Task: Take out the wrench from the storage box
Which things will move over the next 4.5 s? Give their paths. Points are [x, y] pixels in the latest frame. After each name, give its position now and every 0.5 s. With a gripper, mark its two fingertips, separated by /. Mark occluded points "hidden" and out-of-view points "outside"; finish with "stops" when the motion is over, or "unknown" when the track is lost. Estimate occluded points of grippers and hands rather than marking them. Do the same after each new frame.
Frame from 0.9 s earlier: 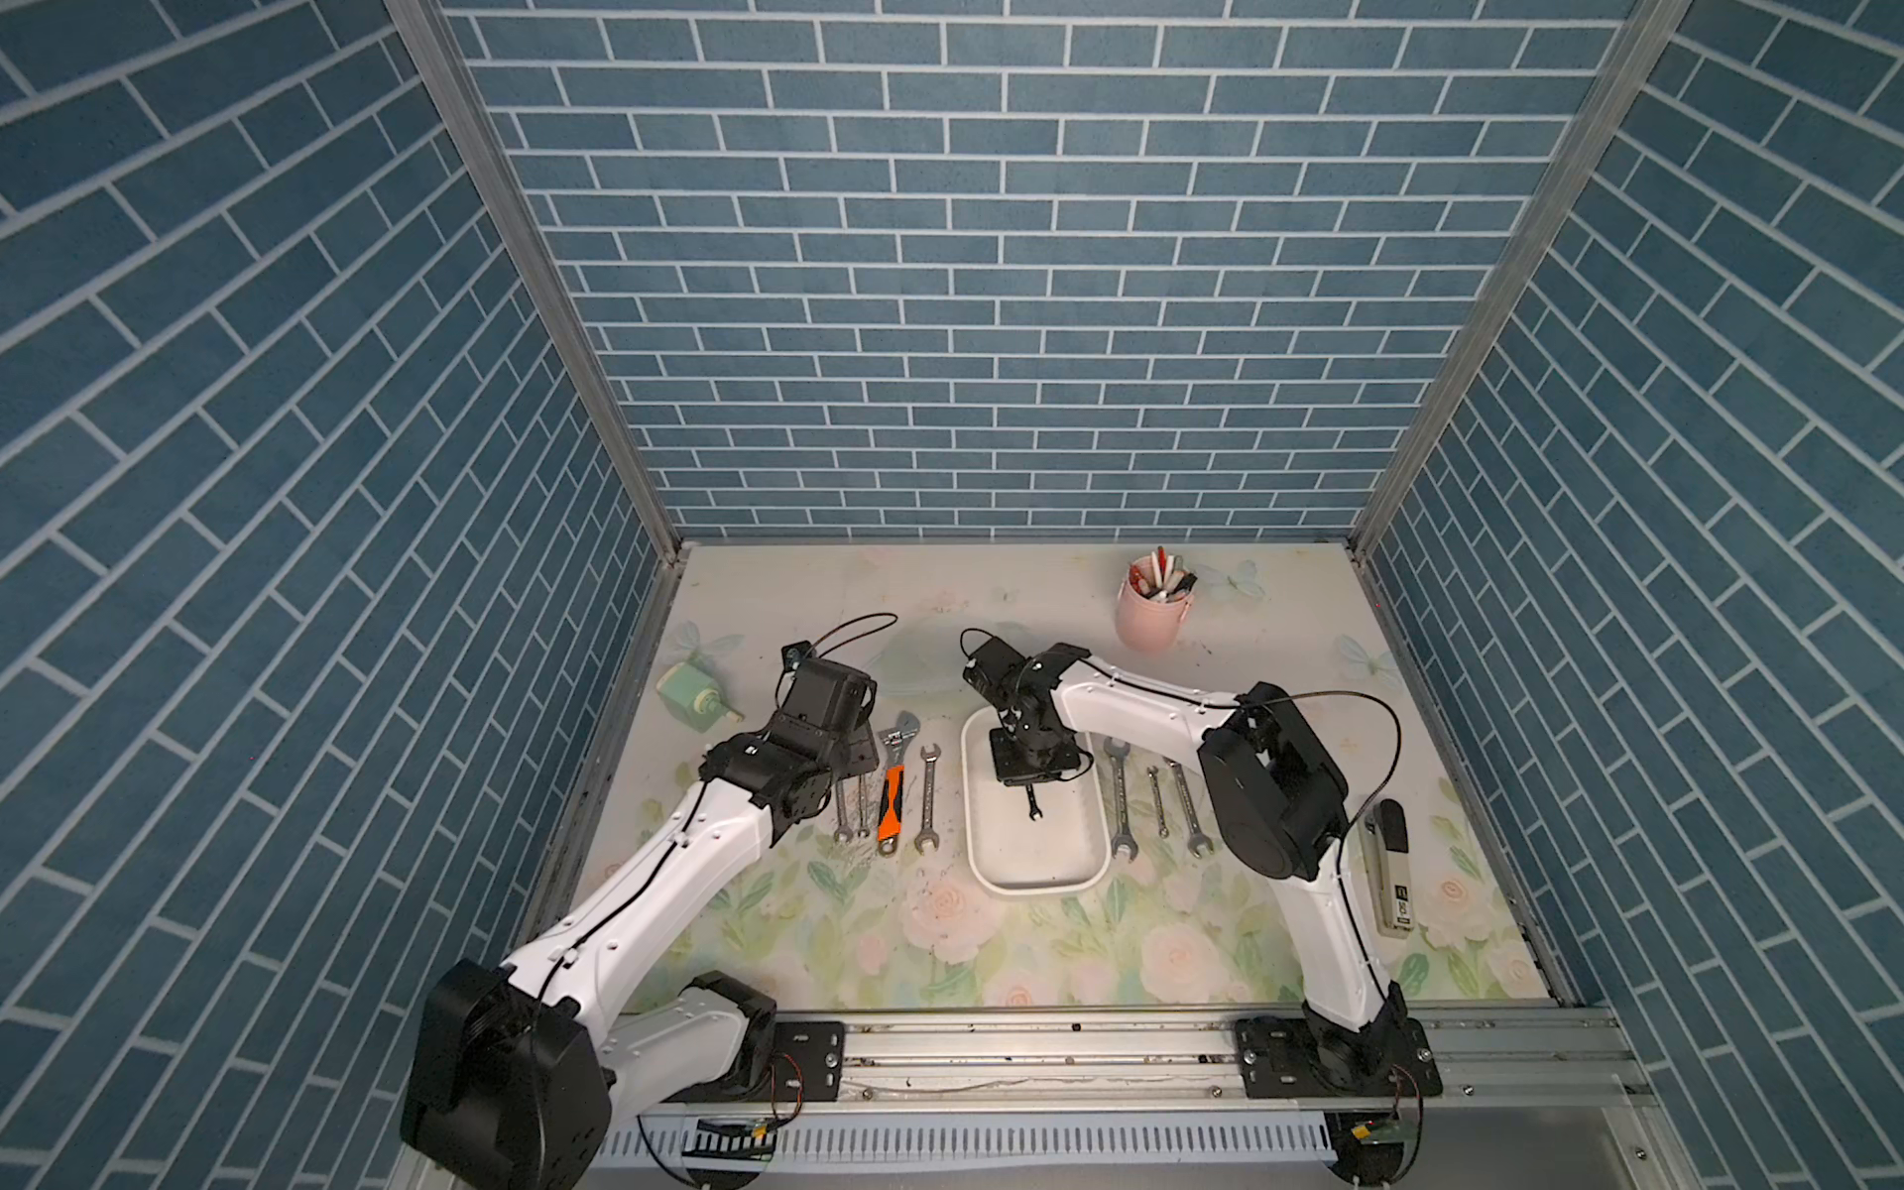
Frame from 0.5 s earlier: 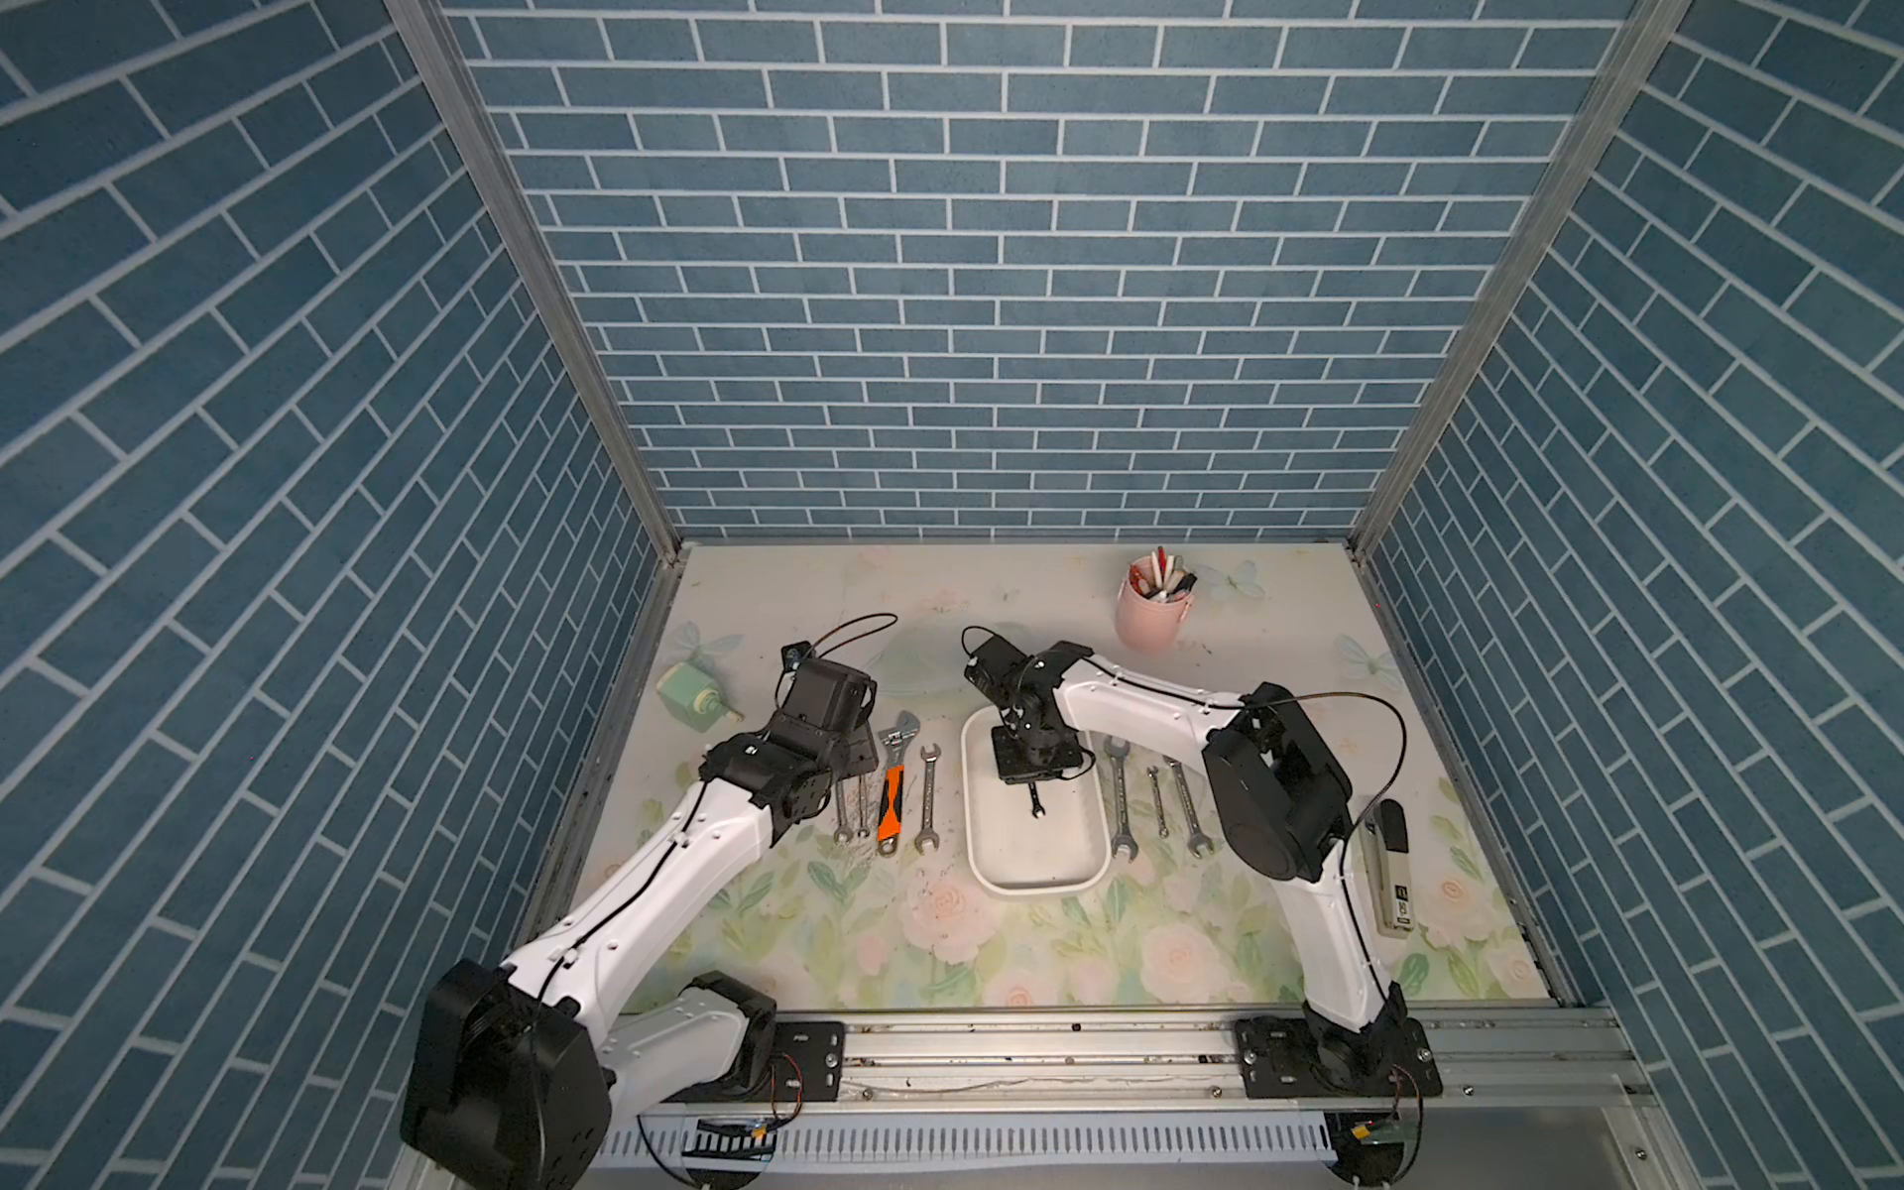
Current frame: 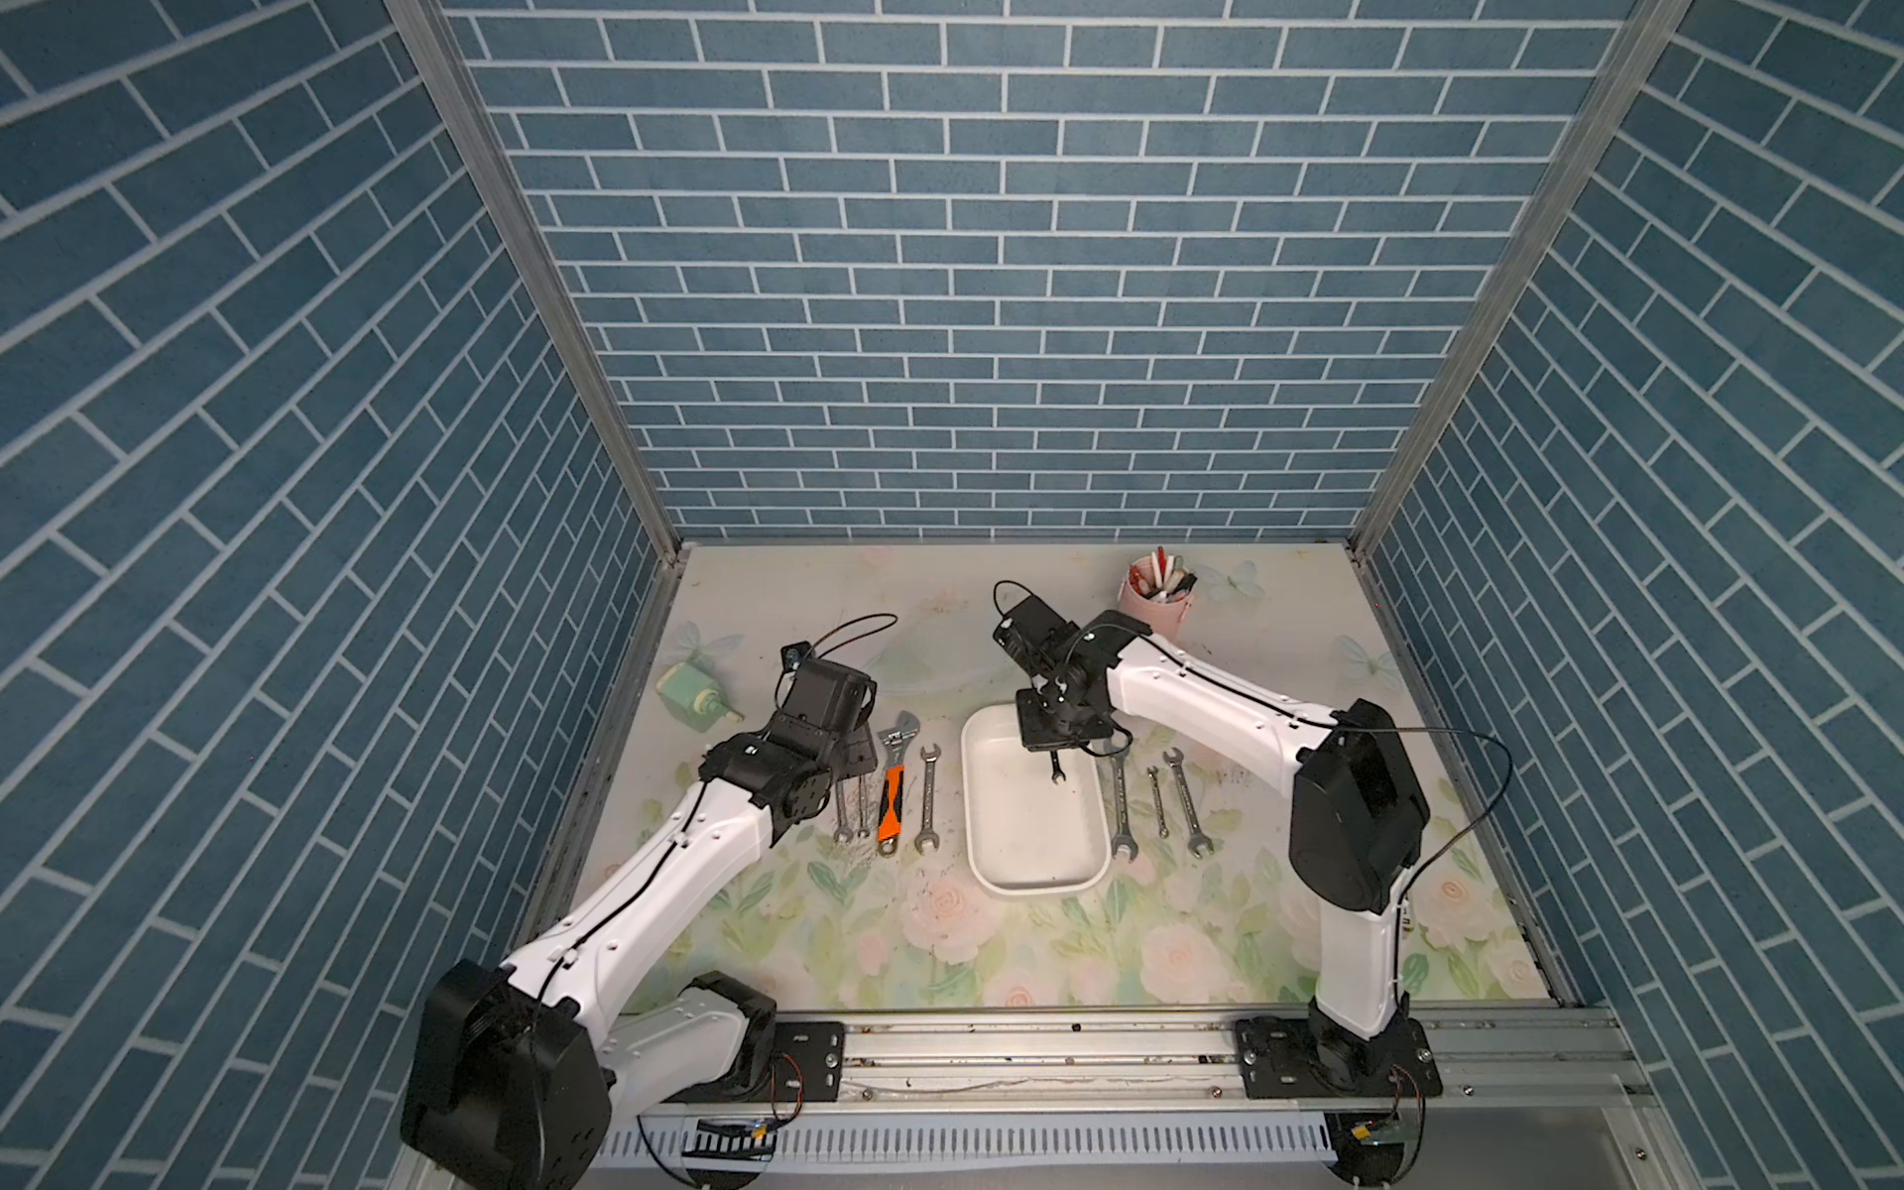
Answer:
small dark wrench: [1053, 756] [1154, 750] [1175, 759] [1170, 735] [1169, 739] [1146, 769] stops
thin silver wrench: [1157, 800] [1166, 800] [1166, 800] [1166, 800] [1165, 804] [1161, 832] [1166, 848] stops
robot's left gripper: [815, 743]/[857, 732] [813, 744]/[855, 733] [816, 745]/[857, 734] [816, 748]/[857, 736] [814, 747]/[855, 736] [814, 746]/[856, 735] [817, 746]/[858, 734] [816, 716]/[859, 705] [732, 681]/[805, 651] [693, 720]/[765, 693]
robot's right gripper: [1046, 738]/[1052, 737] [1125, 740]/[1130, 739] [1170, 750]/[1192, 751] [1160, 719]/[1188, 724] [1164, 713]/[1172, 714] [1133, 749]/[1140, 750] [1138, 768]/[1154, 769] [1152, 694]/[1202, 698] [1240, 706]/[1316, 713] [1252, 688]/[1328, 692]

